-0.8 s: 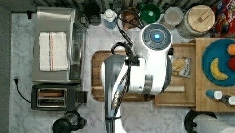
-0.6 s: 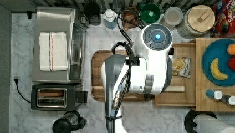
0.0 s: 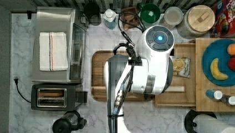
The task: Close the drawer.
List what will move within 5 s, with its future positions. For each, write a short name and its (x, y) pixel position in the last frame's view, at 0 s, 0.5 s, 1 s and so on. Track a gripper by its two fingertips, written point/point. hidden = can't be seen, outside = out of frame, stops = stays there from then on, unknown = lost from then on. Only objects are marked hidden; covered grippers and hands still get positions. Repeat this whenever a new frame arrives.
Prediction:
wooden drawer with black handle: (175, 74) (175, 74) (175, 74) (175, 74) (175, 74) (175, 74) (175, 74) (177, 74) (183, 74) (196, 74) (211, 74)
small bag of chips: (174, 66) (174, 66) (174, 66) (174, 66) (174, 66) (174, 66) (174, 66) (177, 66) (182, 66) (195, 66) hidden
white rectangular stick: (174, 89) (174, 89) (174, 89) (174, 89) (174, 89) (174, 89) (174, 89) (176, 89) (182, 89) (194, 89) hidden
gripper: (140, 62)/(136, 58) (138, 68)/(124, 60) (131, 68)/(116, 65) (126, 65)/(121, 65) (129, 68)/(127, 68) (132, 72)/(129, 72) (140, 73)/(137, 73) (148, 74)/(145, 75) (151, 73)/(149, 74) (164, 72)/(161, 73) (181, 73)/(178, 74)

